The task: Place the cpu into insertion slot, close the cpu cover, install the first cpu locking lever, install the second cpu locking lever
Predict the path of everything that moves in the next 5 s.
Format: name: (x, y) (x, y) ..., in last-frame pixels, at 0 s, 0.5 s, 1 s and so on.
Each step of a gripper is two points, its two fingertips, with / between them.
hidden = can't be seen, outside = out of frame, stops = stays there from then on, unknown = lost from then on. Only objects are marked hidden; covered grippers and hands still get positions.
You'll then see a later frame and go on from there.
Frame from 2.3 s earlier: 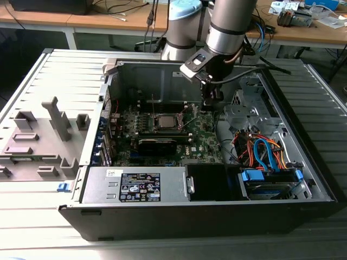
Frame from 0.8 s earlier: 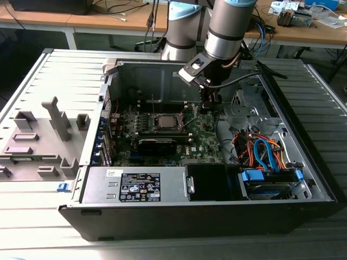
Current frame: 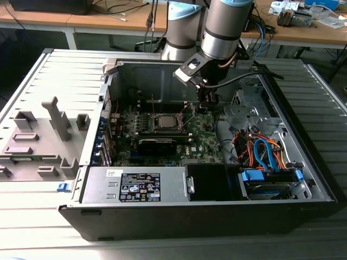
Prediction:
gripper: (200, 113)/(200, 112) (200, 113)/(200, 112) (200, 113)/(200, 112) (199, 113)/(199, 112) (199, 113)/(199, 113) (198, 113)/(198, 113) (197, 113)/(197, 113) (196, 113)/(196, 113) (195, 113)/(195, 113) stops

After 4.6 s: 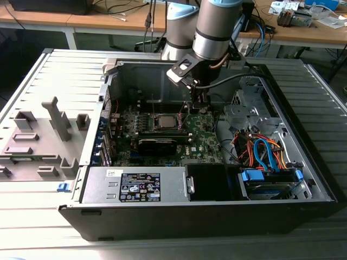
metal CPU socket cover: (184, 114) (183, 114) (183, 114) (182, 113) (182, 113) (181, 113) (180, 113) (176, 116) (172, 118) (168, 121) (167, 121)
gripper: (194, 113)/(193, 113) (193, 113)/(193, 113) (192, 113)/(192, 113) (191, 113)/(191, 113) (189, 113)/(189, 113) (188, 114)/(188, 113) (187, 114)/(187, 114) (186, 114)/(186, 114) (185, 114)/(185, 114) (184, 114)/(184, 114) (182, 115)/(182, 115)

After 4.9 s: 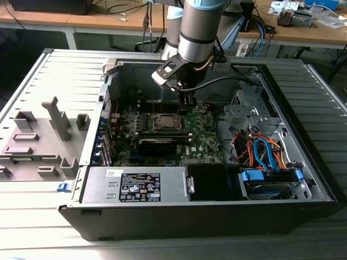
gripper: (182, 115)/(182, 115) (180, 116)/(180, 115) (177, 117)/(177, 116) (175, 118)/(175, 118) (172, 118)/(172, 118) (167, 119)/(167, 119) (166, 121)/(166, 120) (163, 122)/(163, 122) stops

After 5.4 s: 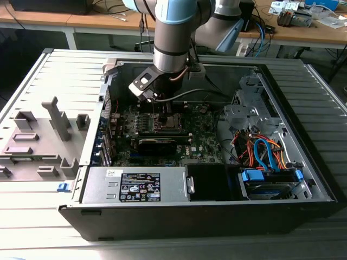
gripper: (164, 122)/(164, 122) (166, 121)/(166, 121) (167, 117)/(167, 116) (167, 114)/(167, 114) stops

